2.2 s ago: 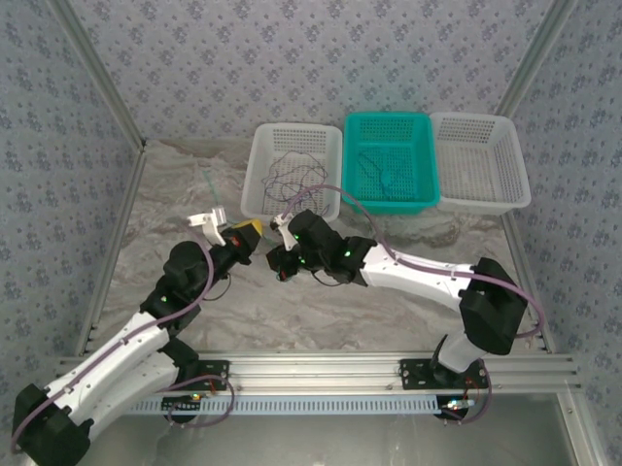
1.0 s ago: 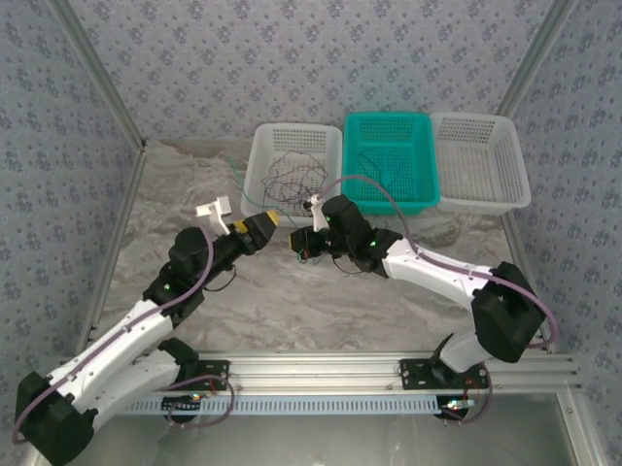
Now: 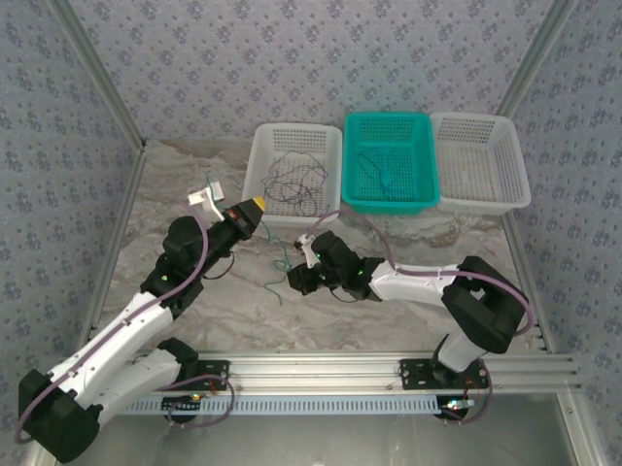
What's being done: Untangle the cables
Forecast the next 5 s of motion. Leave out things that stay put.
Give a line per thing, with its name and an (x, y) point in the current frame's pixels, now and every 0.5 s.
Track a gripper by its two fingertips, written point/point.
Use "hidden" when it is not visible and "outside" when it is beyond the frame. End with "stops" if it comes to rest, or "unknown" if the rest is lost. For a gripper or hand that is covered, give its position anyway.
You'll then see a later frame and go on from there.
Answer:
green cable: (255, 221) (257, 225) (260, 228) (268, 219) (280, 203) (292, 186) (332, 152) (362, 133) (411, 119) (477, 113) (471, 143)
green cable: (278, 278) (286, 281) (295, 285) (300, 284) (302, 280) (305, 276) (313, 258) (318, 281) (302, 307) stops
robot's left gripper: (261, 199)/(262, 199) (251, 199)/(251, 199) (249, 207)/(249, 207) (267, 205)/(268, 205) (269, 201)/(269, 201) (257, 202)/(275, 199) (284, 224)/(305, 239) (327, 248)/(334, 257) (313, 234)/(329, 252) (295, 236)/(313, 256) (287, 236)/(306, 255)
robot's right gripper: (288, 277)/(291, 276) (298, 279)/(298, 279) (304, 290)/(312, 286) (301, 262)/(320, 243) (264, 254)/(268, 249) (270, 227)/(271, 227) (294, 183)/(294, 183) (303, 180)/(304, 180) (408, 142)/(408, 142) (460, 147)/(461, 148) (455, 148)/(473, 156)

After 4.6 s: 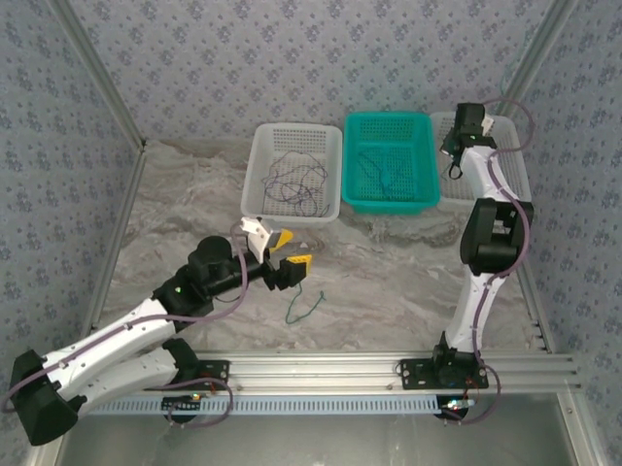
green cable: (491, 112) (466, 150) stops
green cable: (302, 307) (302, 307) (302, 307) (302, 307) (300, 308) (306, 285) (315, 265) (326, 277) (328, 299) (330, 298) (364, 252)
robot's left gripper: (293, 236)/(311, 257) (285, 234)/(306, 253) (271, 249)/(297, 253) (285, 268)/(299, 265) (292, 274)/(292, 274) (291, 272)/(292, 272) (249, 243)/(250, 242) (272, 241)/(273, 241) (289, 234)/(289, 234) (287, 228)/(288, 228) (282, 227)/(297, 233)
robot's right gripper: (463, 148)/(464, 148) (446, 148)/(465, 156) (362, 199)/(382, 202) (321, 279)/(341, 280) (319, 282)/(339, 283) (324, 299)/(324, 299) (379, 275)/(379, 276) (377, 262)/(402, 268) (322, 247)/(346, 234) (293, 269)/(298, 266) (328, 226)/(328, 226)

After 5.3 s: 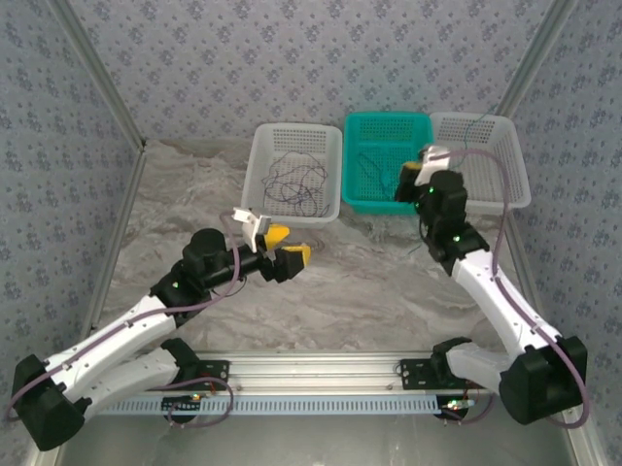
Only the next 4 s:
green cable: (420, 199) (473, 160) (468, 141) (468, 127) (464, 145) (463, 152) stops
robot's left gripper: (289, 231)/(308, 248) (284, 237)/(304, 258) (279, 238)/(301, 258) (276, 237)/(300, 254) (233, 243)/(267, 246) (177, 244)/(216, 240) (156, 252)/(192, 244) (170, 233)/(203, 227) (169, 229)/(202, 223)
robot's right gripper: (406, 166)/(407, 166) (482, 143)/(483, 143) (472, 124)/(473, 124) (480, 102)/(481, 103) (455, 124)/(473, 135) (418, 193)/(445, 199) (432, 234)/(460, 241) (422, 220)/(456, 225) (418, 220)/(452, 224)

